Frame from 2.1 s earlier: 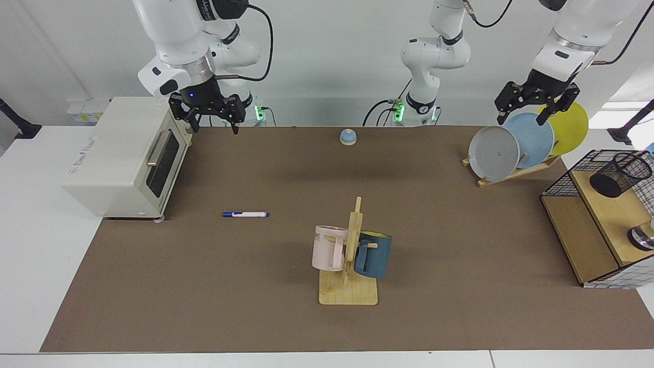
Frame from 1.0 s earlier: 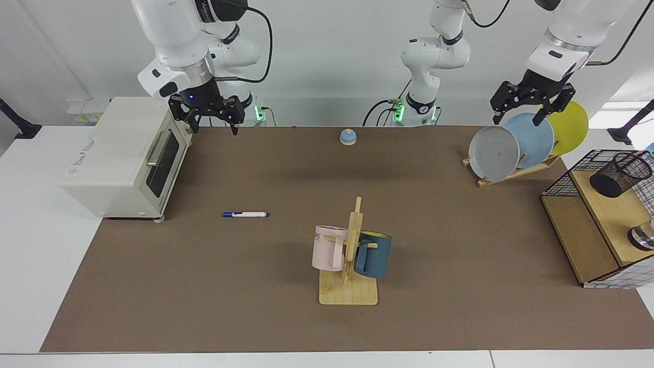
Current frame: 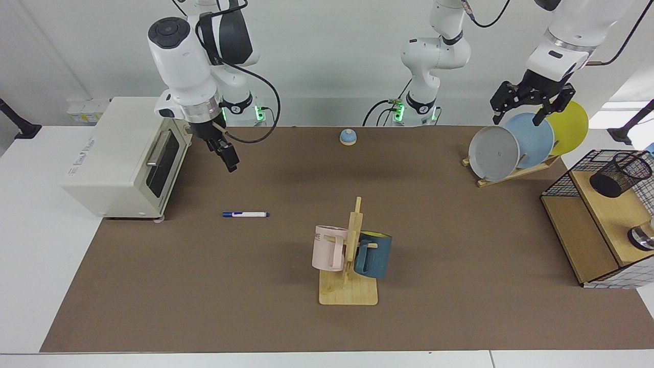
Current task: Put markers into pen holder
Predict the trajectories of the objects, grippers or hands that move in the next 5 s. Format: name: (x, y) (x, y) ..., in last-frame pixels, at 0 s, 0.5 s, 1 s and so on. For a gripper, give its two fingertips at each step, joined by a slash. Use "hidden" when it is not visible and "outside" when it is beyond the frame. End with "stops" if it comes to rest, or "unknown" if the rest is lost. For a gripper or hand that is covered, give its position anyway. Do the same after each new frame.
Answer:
blue and white marker: (245, 215) (245, 215) (245, 215) (245, 215) (245, 215) (245, 215) (244, 217) (242, 199) (236, 148) (246, 137) (293, 131)
robot's left gripper: (497, 123)/(534, 124) (497, 123)/(534, 124) (496, 123)/(533, 124) (496, 123)/(533, 124) (495, 122)/(532, 123) (494, 122)/(531, 123) (493, 122)/(530, 123) (490, 121)/(527, 122) (476, 118)/(514, 122) (473, 119)/(511, 128) (442, 118)/(478, 133)
robot's right gripper: (223, 156)/(236, 178) (230, 182)/(233, 205) (229, 205)/(232, 229) (237, 209)/(239, 232) (239, 209)/(241, 230) (241, 218)/(242, 222) (241, 218)/(241, 222) (236, 194)/(236, 199) (232, 149)/(233, 154) (251, 137)/(253, 141) (293, 135)/(295, 139)

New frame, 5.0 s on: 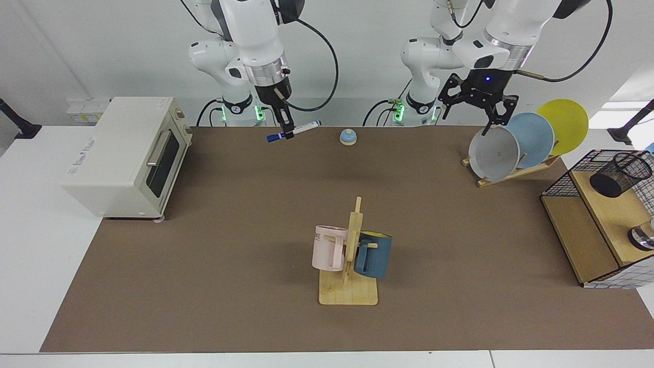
blue and white marker: (294, 131) (313, 138) (329, 143) (339, 142) (342, 140) (342, 140) (342, 140) (341, 141) (344, 143) (362, 150) (375, 152)
robot's left gripper: (441, 117)/(476, 133) (393, 115)/(416, 139) (364, 120)/(379, 143) (351, 125)/(364, 146) (346, 130)/(356, 148) (341, 134)/(348, 148) (341, 136)/(347, 147) (344, 141)/(347, 145) (349, 143)/(352, 148) (365, 149)/(369, 154) (395, 149)/(400, 153)
robot's right gripper: (294, 135)/(296, 139) (317, 145)/(318, 149) (329, 147)/(330, 151) (336, 145)/(337, 148) (339, 143)/(340, 147) (338, 143)/(340, 147) (337, 144)/(338, 148) (337, 145)/(338, 149) (331, 144)/(334, 154) (299, 142)/(312, 163) (241, 158)/(264, 173)

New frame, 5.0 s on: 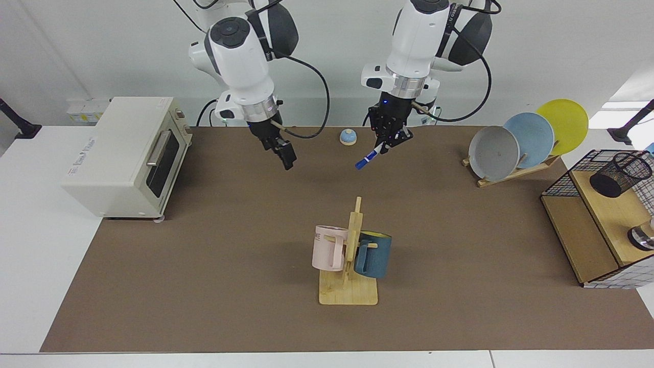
blue and white marker: (375, 152) (447, 166) (473, 165) (555, 154) (634, 152) hidden hidden hidden (650, 147) (645, 149) (639, 155)
robot's left gripper: (397, 149)/(402, 153) (449, 159)/(455, 163) (502, 147)/(509, 149) (587, 141)/(595, 144) outside outside outside outside outside outside (653, 148)/outside
robot's right gripper: (239, 159)/(263, 173) (208, 154)/(239, 162) (206, 133)/(239, 139) (208, 130)/(242, 135) (209, 123)/(242, 128) stops

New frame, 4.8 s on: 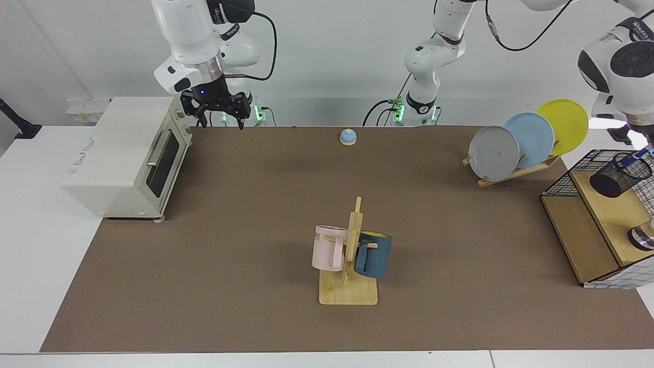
blue and white marker: (642, 152) (635, 162) (628, 168) stops
robot's left gripper: outside (647, 156)/(651, 161) (634, 159)/(638, 164) (630, 160)/(634, 164) (627, 155)/(638, 169) (632, 154)/(645, 167) (651, 147)/outside (652, 146)/outside (623, 148)/(646, 163) (565, 139)/(604, 157) (519, 131)/(560, 144)

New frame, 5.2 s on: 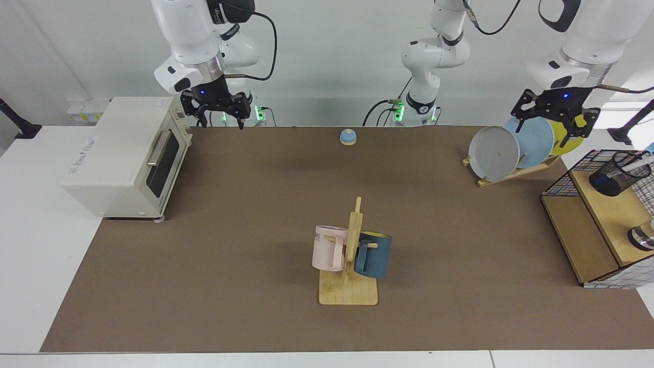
robot's left gripper: (505, 127)/(546, 137) (490, 123)/(529, 130) (482, 119)/(521, 125) (482, 119)/(521, 125) (482, 119)/(521, 125) (482, 119)/(521, 125) (483, 117)/(521, 124) (483, 117)/(522, 123) (489, 116)/(528, 120) stops
robot's right gripper: (208, 127)/(241, 129) (208, 127)/(241, 129) (198, 135)/(232, 137) (192, 123)/(228, 125) (193, 133)/(229, 135) (194, 126)/(229, 128) stops

